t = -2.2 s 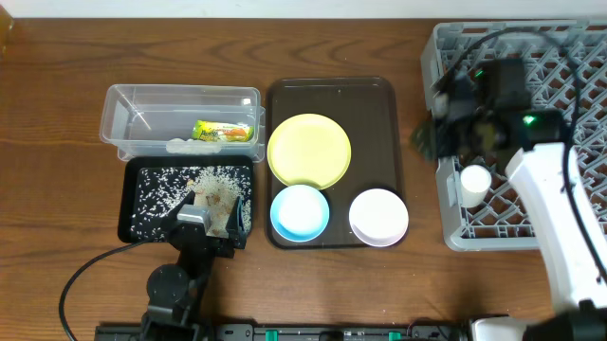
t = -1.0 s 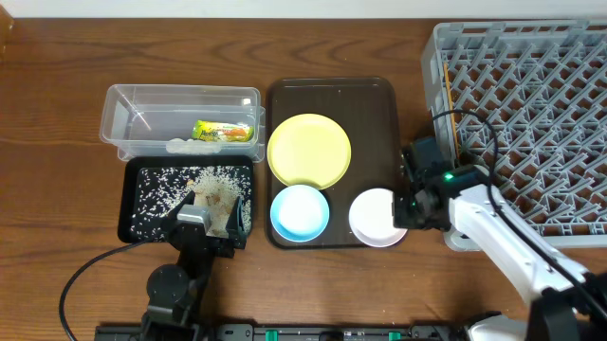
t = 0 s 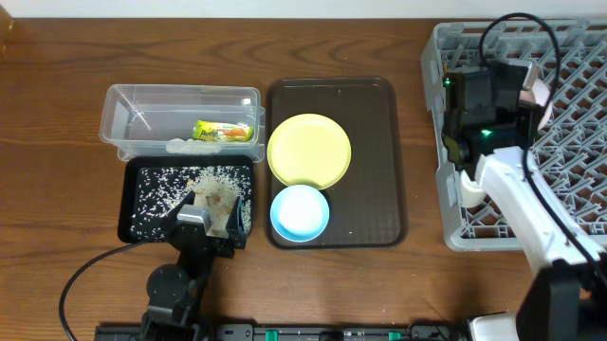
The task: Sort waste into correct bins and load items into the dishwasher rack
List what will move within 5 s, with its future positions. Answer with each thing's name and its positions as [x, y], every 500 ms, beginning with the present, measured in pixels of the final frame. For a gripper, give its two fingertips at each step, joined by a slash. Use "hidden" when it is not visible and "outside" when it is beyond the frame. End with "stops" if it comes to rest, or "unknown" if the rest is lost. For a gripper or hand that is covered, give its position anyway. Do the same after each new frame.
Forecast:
pink bowl: [533, 102] [499, 115] [491, 124] [483, 134] [480, 138] [480, 138] [480, 138] [480, 138] [480, 138] [480, 138] hidden
light blue bowl: [300, 213] [300, 213] [300, 213] [300, 213] [303, 217] [305, 220] [340, 193] [420, 142] [542, 106] [550, 123] [518, 128]
robot's right gripper: [542, 110]/[542, 110] [509, 120]/[509, 120] [452, 145]/[471, 140] [318, 209]/[340, 202] [330, 218]/[331, 218] [322, 201]/[346, 196] [337, 218]/[337, 218] [469, 135]/[469, 135] [588, 127]/[588, 127] [565, 130]/[565, 130] [511, 123]/[532, 121]

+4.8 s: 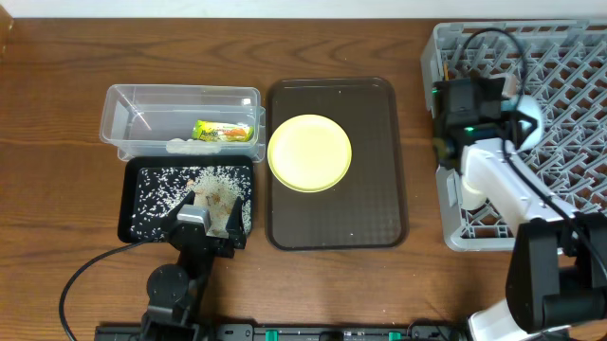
light blue bowl: [523, 122] [512, 136] [503, 148] [503, 148] [503, 148] [503, 148] [503, 148] hidden [503, 148] stops
yellow plate: [309, 152] [309, 152] [309, 152] [328, 146] [393, 117] [549, 89] [583, 111] [561, 123] [554, 126] stops
robot's right gripper: [527, 123]/[535, 123] [462, 122]/[489, 119] [337, 167]/[359, 167] [351, 168]/[353, 169] [433, 118]/[433, 118] outside outside [521, 107]/[551, 101] [397, 140]/[453, 131] [346, 187]/[388, 170] [424, 197]/[481, 170]

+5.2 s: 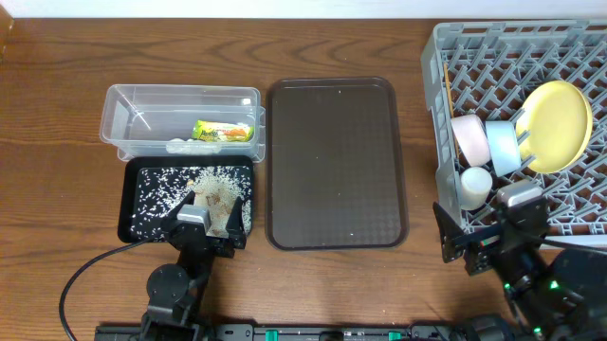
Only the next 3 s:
robot's right gripper: [436, 204]/[494, 183] [416, 213]/[466, 194] [409, 209]/[458, 191] stops

